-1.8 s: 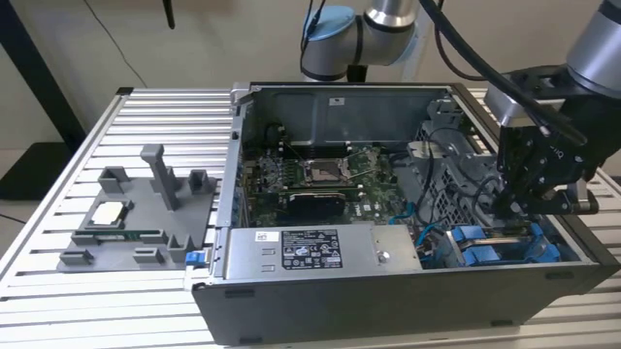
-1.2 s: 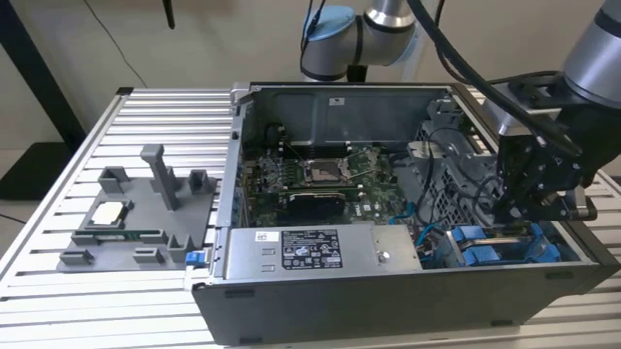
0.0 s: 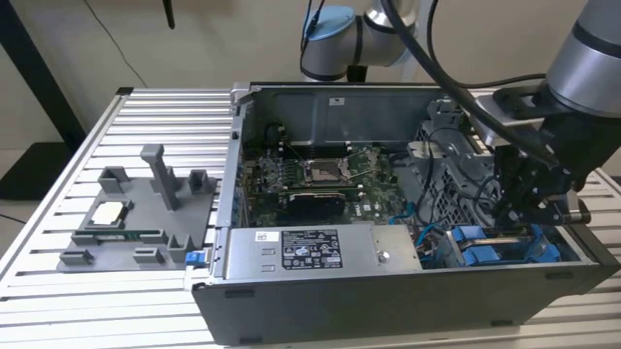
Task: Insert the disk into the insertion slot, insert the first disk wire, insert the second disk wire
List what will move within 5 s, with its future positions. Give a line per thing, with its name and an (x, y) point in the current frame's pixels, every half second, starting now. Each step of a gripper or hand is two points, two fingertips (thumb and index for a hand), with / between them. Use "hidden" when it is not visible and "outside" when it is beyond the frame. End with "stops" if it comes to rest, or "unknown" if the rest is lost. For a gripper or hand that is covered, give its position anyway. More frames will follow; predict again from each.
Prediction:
gripper: (502, 218)/(504, 222) (501, 218)/(504, 223) (501, 219)/(503, 223) (501, 220)/(504, 224) (501, 221)/(503, 225) (499, 224)/(501, 228) (496, 217)/(505, 231) (501, 209)/(510, 223) (506, 207)/(515, 221) (510, 207)/(519, 221) (513, 201)/(522, 215)

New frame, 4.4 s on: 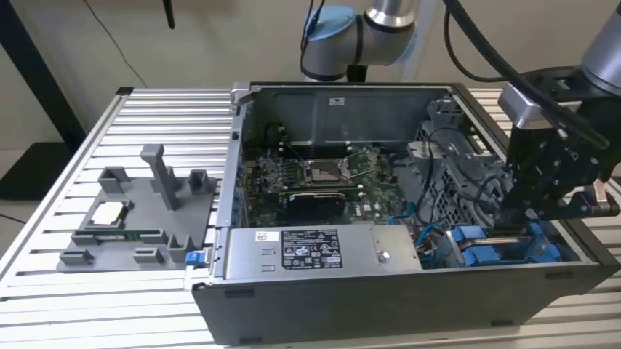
gripper: (510, 207)/(519, 221) (512, 202)/(521, 217) (519, 198)/(524, 206) (528, 192)/(528, 193) (530, 189)/(530, 189) (530, 189)/(530, 189) (530, 189)/(530, 189) (537, 179)/(537, 180) (540, 176)/(540, 176) (542, 166)/(542, 167) (549, 138)/(549, 139)

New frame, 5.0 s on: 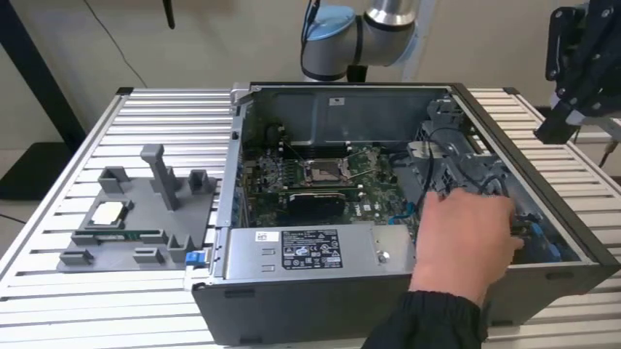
hard disk in blue caddy: (492, 248) (502, 242) (513, 235) (523, 229) (532, 223) (541, 207) (552, 179) (562, 153) (566, 143) (571, 133) (576, 123)
human hand: (521, 243)/(509, 206) (517, 241)/(503, 202) (513, 238)/(496, 198) (509, 235)/(489, 194) (506, 232)/(484, 190) (515, 214)/(489, 179) (527, 182)/(501, 150) (538, 151)/(512, 122) (546, 138)/(518, 109) (554, 125)/(523, 97) (562, 111)/(528, 85)
gripper: (549, 138)/(549, 139) (550, 133)/(551, 134) (550, 133)/(551, 134) (550, 133)/(551, 134) (550, 133)/(551, 134) (548, 131)/(553, 137) (540, 123)/(563, 144) (536, 115)/(572, 149) (536, 115)/(572, 149) (538, 119)/(568, 147) (542, 126)/(559, 142)

